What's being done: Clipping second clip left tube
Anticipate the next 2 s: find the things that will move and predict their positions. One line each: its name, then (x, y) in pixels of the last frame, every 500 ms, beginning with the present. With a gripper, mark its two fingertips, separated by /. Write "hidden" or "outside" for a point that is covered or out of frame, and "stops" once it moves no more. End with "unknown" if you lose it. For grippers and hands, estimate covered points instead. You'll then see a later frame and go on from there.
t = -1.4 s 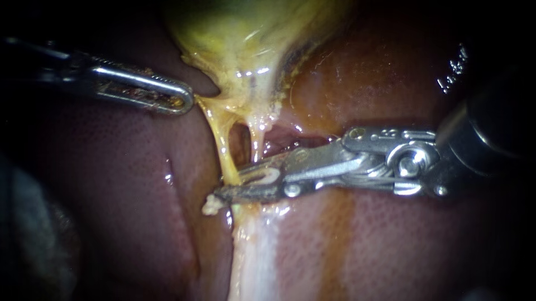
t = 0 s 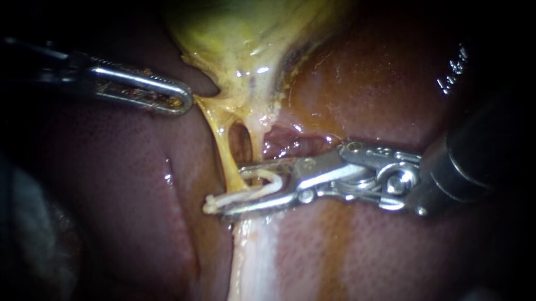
white surgical clip: (244, 187) (236, 189) (231, 191) (226, 200) (224, 205)
right gripper: (217, 214)/(228, 173) (204, 219)/(213, 171) (193, 222)/(200, 176) (186, 231)/(193, 188) (183, 237)/(188, 195)

